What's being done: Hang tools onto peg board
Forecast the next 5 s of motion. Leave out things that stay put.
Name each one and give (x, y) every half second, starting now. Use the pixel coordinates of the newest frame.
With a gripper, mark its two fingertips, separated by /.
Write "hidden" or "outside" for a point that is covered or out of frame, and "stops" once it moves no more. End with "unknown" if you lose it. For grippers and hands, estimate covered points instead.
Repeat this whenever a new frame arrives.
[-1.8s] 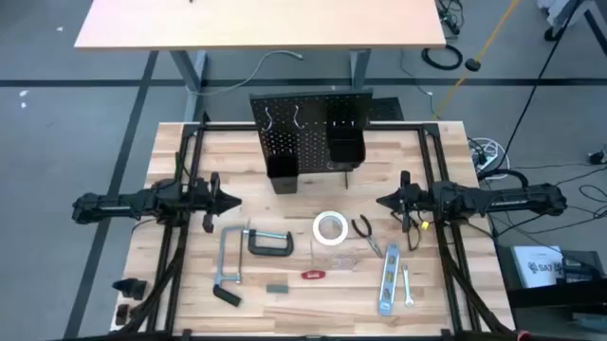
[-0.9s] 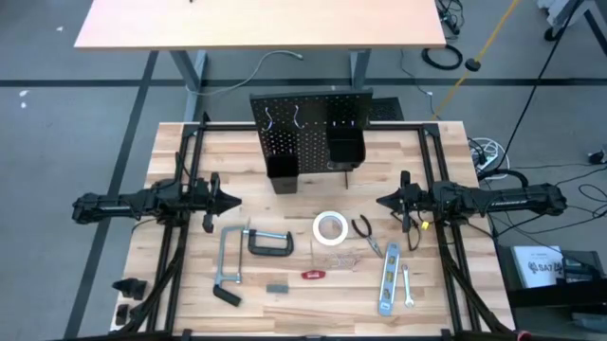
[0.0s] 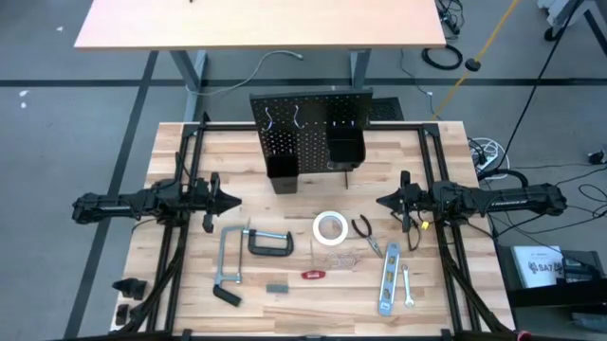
robot's left gripper: (243, 202)/(242, 204) (243, 202)/(242, 204) (243, 202)/(242, 204) (243, 202)/(242, 204) (238, 185)/(238, 187) (230, 176)/(230, 178) (232, 171)/(233, 182) (244, 180)/(244, 191) (250, 189)/(250, 200) (254, 191)/(254, 202) (254, 196)/(254, 206)
robot's right gripper: (376, 201)/(376, 201) (376, 201)/(376, 201) (376, 201)/(376, 201) (376, 201)/(376, 201) (378, 189)/(378, 189) (385, 177)/(385, 172) (380, 175)/(382, 163) (378, 179)/(380, 166) (372, 197)/(373, 186) (362, 206)/(365, 197) (358, 214)/(363, 205)

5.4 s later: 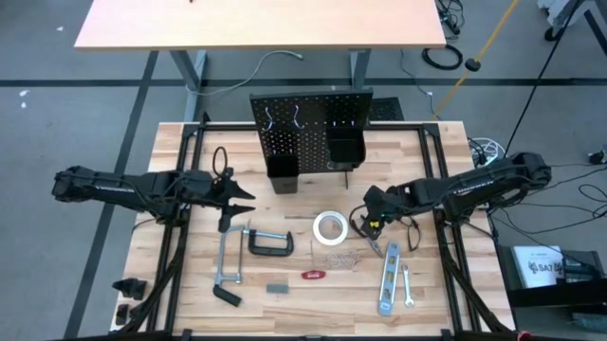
black-handled needle-nose pliers: (366, 234) (366, 234) (366, 234) (366, 234) (366, 234) (365, 234) (353, 226) (337, 216) (321, 207) (314, 200) (309, 195)
robot's left gripper: (256, 199)/(256, 209) (257, 198)/(256, 208) (257, 198)/(256, 208) (257, 198)/(257, 208) (257, 198)/(257, 208) (257, 198)/(257, 208) (257, 198)/(257, 208) (259, 198)/(259, 208) (262, 193)/(262, 203) (275, 200)/(274, 210) (289, 194)/(289, 205)
robot's right gripper: (366, 222)/(371, 215) (367, 228)/(375, 221) (369, 240)/(376, 233) (368, 243)/(375, 236) (368, 242)/(375, 236) (372, 239)/(375, 237) (371, 233)/(373, 230) (359, 216)/(361, 212) (328, 209)/(330, 205) (312, 201)/(314, 197) (310, 195)/(312, 191)

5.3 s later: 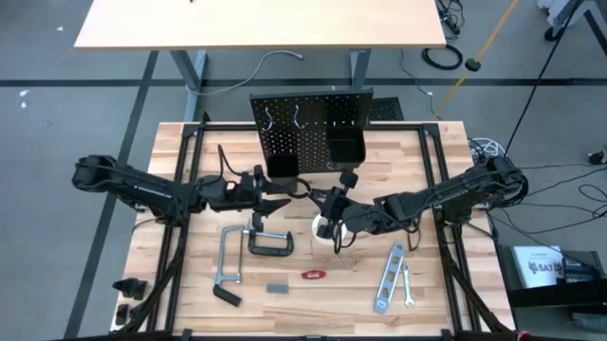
black-handled needle-nose pliers: (306, 191) (305, 187) (304, 184) (303, 182) (303, 181) (303, 180) (298, 177) (292, 172) (286, 168) (280, 166) (278, 176)
robot's left gripper: (291, 191)/(292, 202) (292, 185)/(293, 195) (291, 178)/(292, 188) (299, 177)/(301, 187) (299, 180)/(300, 184) (300, 183)/(301, 185) (292, 179)/(293, 182) (275, 164)/(276, 166) (272, 160)/(273, 163) (267, 161)/(268, 164) (264, 173)/(264, 175)

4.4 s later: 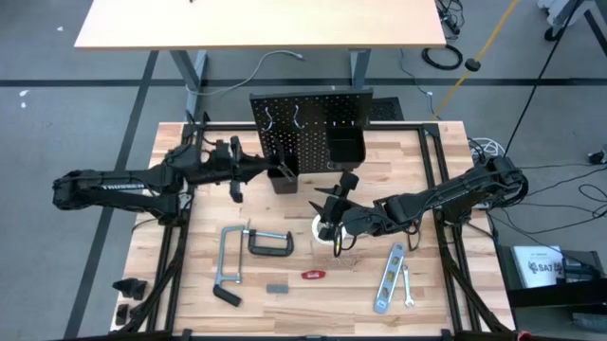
black-handled needle-nose pliers: (281, 164) (278, 174) (279, 183) (282, 190) (286, 197) (288, 203) (288, 196) (287, 191) (289, 178) (289, 168) (287, 168)
robot's left gripper: (270, 162)/(270, 164) (265, 169)/(264, 171) (268, 180)/(267, 182) (273, 190)/(272, 192) (277, 194)/(275, 195) (277, 195)/(274, 198) (279, 182)/(271, 195) (273, 176)/(268, 193) (261, 166)/(260, 184) stops
robot's right gripper: (310, 200)/(315, 189) (305, 203)/(305, 193) (300, 204)/(298, 199) (296, 211)/(293, 212) (290, 217)/(287, 218) (289, 217)/(288, 217) (289, 211)/(289, 211) (288, 207)/(288, 205) (285, 178)/(285, 175) (285, 163)/(286, 161) (285, 166)/(285, 164)

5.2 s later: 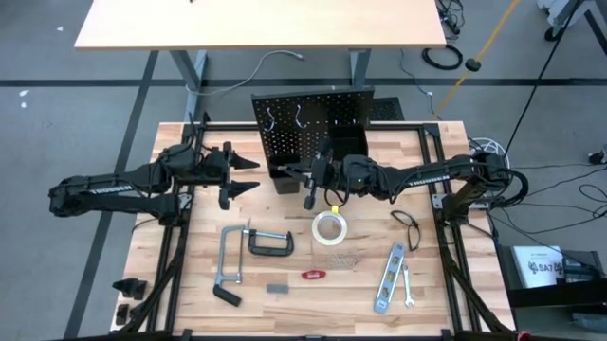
black-handled needle-nose pliers: (286, 170) (287, 166) (286, 173) (284, 181) (283, 189) (283, 187) (282, 185) (282, 180) (285, 166) stops
robot's left gripper: (261, 167)/(260, 184) (261, 167)/(260, 184) (261, 167)/(260, 184) (257, 152)/(262, 169) (253, 133)/(262, 149) (259, 125)/(269, 140) (260, 123)/(270, 137) (260, 123)/(270, 138) (255, 123)/(264, 137) stops
robot's right gripper: (284, 168)/(285, 165) (286, 162)/(287, 160) (282, 170)/(283, 167) (284, 183)/(285, 180) (285, 188)/(286, 186) (285, 187)/(285, 185) (285, 185)/(286, 183) (285, 178)/(285, 176) (281, 161)/(282, 159) (279, 164)/(280, 162) (279, 158)/(280, 156)

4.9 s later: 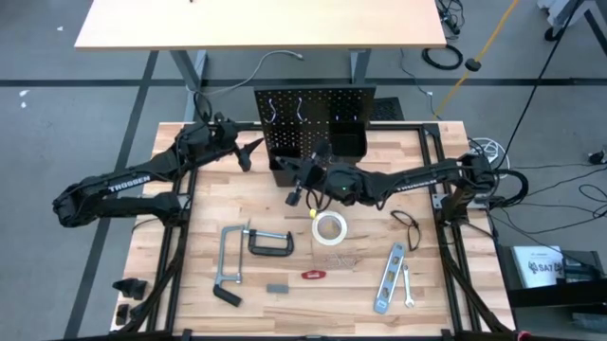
robot's left gripper: (255, 125)/(264, 140) (255, 125)/(264, 140) (255, 125)/(264, 140) (255, 125)/(264, 140) (255, 125)/(264, 140) (254, 138)/(261, 154) (258, 162)/(260, 180) (258, 184)/(261, 201) (262, 207)/(264, 225) (265, 216)/(267, 233) (266, 238)/(264, 256)
robot's right gripper: (279, 159)/(280, 157) (281, 156)/(282, 155) (281, 157)/(282, 155) (280, 158)/(283, 154) (280, 160)/(282, 156) (281, 188)/(282, 184) (300, 198)/(301, 194) (315, 207)/(316, 203) (332, 222)/(333, 218) (343, 220)/(344, 217) (342, 219)/(343, 215)

